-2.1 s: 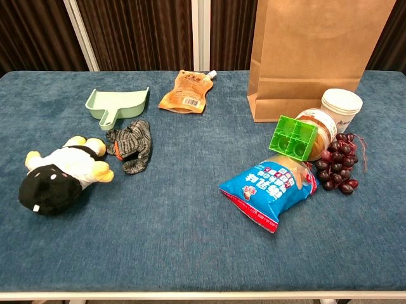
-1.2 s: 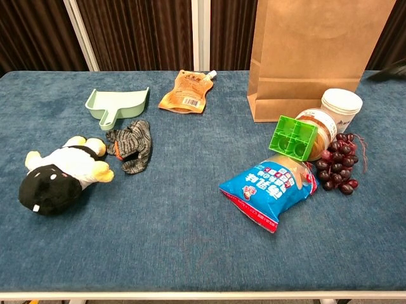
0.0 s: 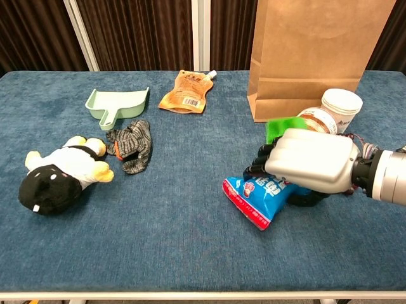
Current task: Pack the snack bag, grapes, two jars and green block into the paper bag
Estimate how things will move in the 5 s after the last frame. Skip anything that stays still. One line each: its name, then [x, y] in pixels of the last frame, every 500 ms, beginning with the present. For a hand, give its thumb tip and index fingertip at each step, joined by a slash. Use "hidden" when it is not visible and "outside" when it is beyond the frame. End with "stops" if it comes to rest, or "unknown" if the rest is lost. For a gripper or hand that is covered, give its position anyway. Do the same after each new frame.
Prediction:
blue snack bag: [271, 189] [259, 141] hidden hidden hidden hidden hidden hidden hidden hidden hidden
bunch of purple grapes: [338, 164] [336, 165] [336, 165] [336, 165] [336, 165] [336, 165] [336, 165] [336, 165] [336, 165] [336, 165] [327, 169]
green toy block: [287, 137] [261, 134] stops
white and black robot hand: [287, 200]/[245, 177] [278, 155]/[231, 114] outside outside outside outside outside outside outside [393, 163]/[351, 107] [374, 180]/[334, 130]

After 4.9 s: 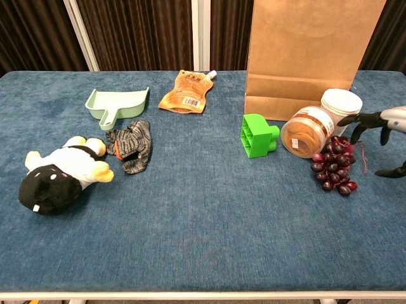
bunch of purple grapes: [335, 166] [297, 184] [296, 184] [296, 185] [300, 166] [304, 122] hidden hidden hidden hidden hidden
white and black robot hand: [376, 173]/[338, 124] [365, 208]/[315, 155] [344, 196]/[287, 131] [311, 201]/[263, 150] [304, 169]/[273, 135] [307, 110]/[293, 89] outside outside outside outside outside

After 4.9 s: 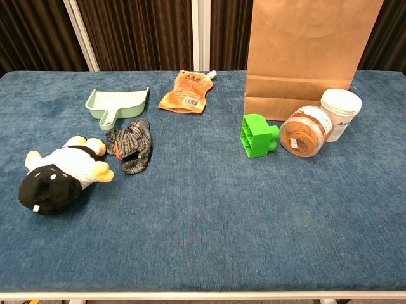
white cup-shaped jar: [339, 113] [339, 113] [339, 113] [339, 113] [339, 115] [355, 84] hidden hidden hidden hidden hidden
white and black robot hand: outside outside [379, 123]/[354, 87] [360, 129]/[338, 98] [350, 122]/[343, 106] [368, 92]/[362, 68] outside outside outside outside [405, 105]/[370, 56]

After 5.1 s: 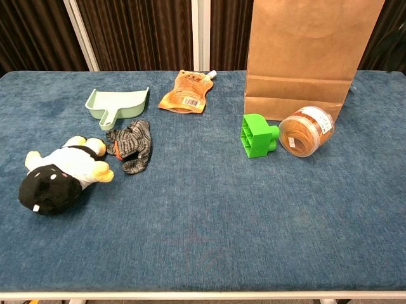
clear jar with orange contents: [306, 131] [306, 131] [306, 131] [314, 96] [323, 41] hidden hidden hidden hidden hidden hidden
white and black robot hand: [405, 105]/[370, 56] [356, 141]/[303, 87] [331, 148]/[281, 102] [329, 115]/[295, 75] [339, 67]/[304, 13] outside outside outside outside [364, 134]/[314, 75] [295, 150]/[247, 92]

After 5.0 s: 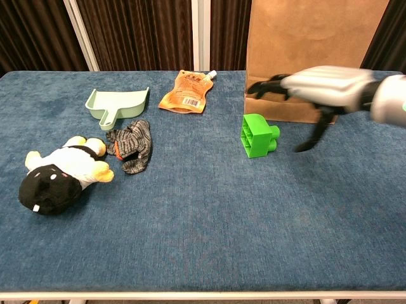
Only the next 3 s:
green toy block: [259, 136] [255, 132] [263, 87] hidden hidden hidden hidden
white and black robot hand: [295, 150]/[247, 92] [256, 146]/[220, 103] [267, 103]/[242, 75] outside outside outside outside

